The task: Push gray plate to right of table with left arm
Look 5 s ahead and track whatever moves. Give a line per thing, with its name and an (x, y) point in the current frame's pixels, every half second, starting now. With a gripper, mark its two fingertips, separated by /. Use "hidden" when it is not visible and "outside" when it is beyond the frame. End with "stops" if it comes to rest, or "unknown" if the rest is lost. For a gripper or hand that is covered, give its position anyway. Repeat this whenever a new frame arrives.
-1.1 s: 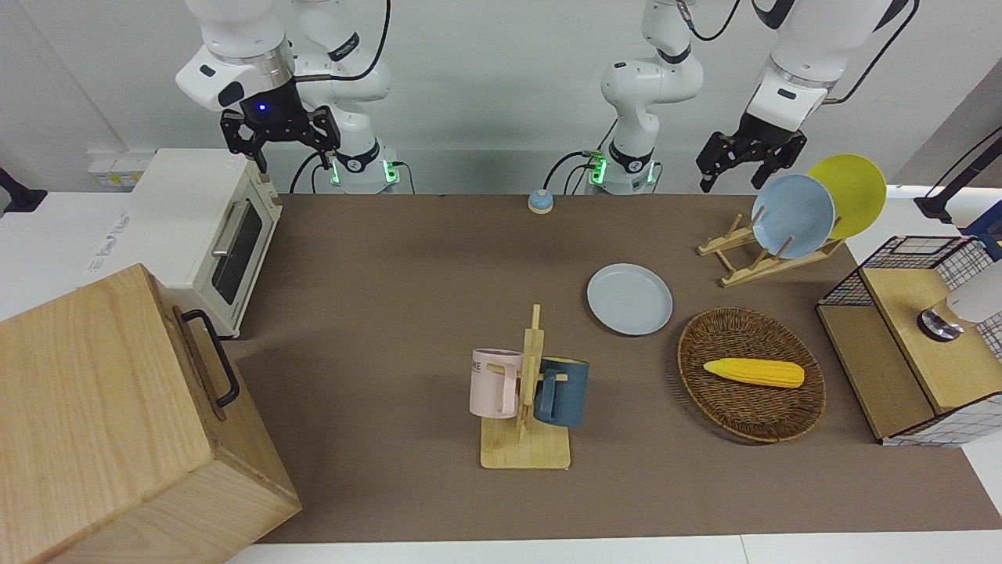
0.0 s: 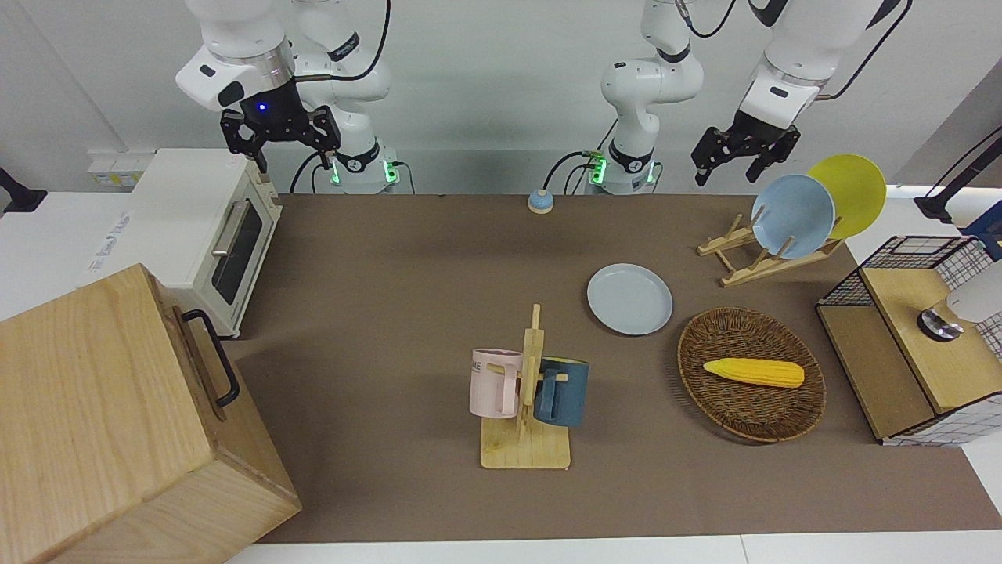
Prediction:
gray plate: (629, 299) (629, 299) (629, 299) (628, 299) (626, 299) (599, 294) (572, 289) (541, 283) (488, 276) (448, 275) (424, 276)
robot's left gripper: (701, 183)/(748, 179) (688, 214)/(732, 209) (678, 255)/(716, 249) (659, 284)/(693, 277) (656, 289)/(665, 287) (652, 288)/(653, 288) (606, 282)/(607, 282) (538, 267)/(539, 267) (487, 262)/(487, 262) (461, 263)/(462, 263) (452, 266)/(476, 264)

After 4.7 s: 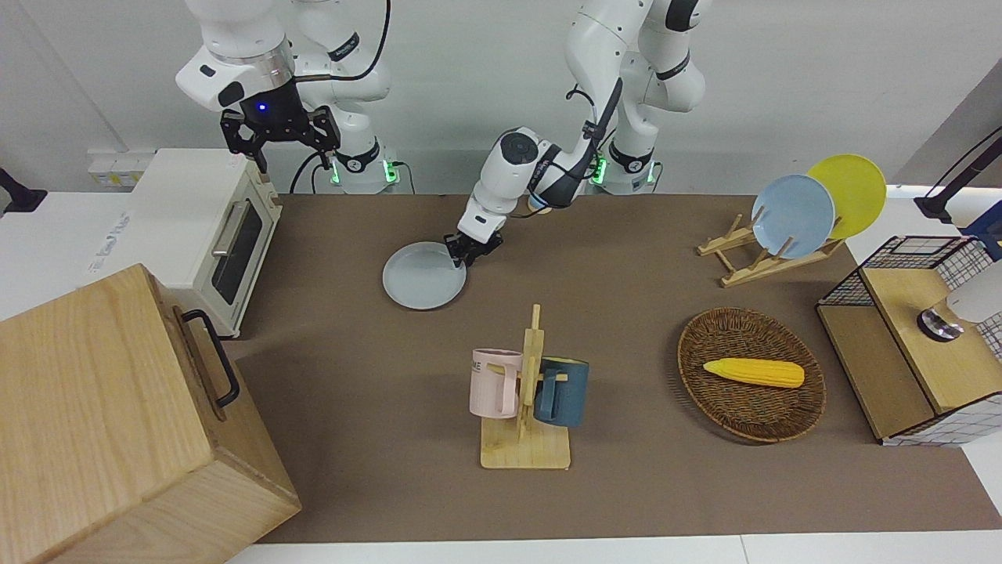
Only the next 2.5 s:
robot's left gripper: (456, 265)/(466, 263) (453, 264)/(489, 261) (521, 265)/(561, 261) (611, 256)/(654, 254) (666, 212)/(714, 212) (691, 176)/(740, 173)

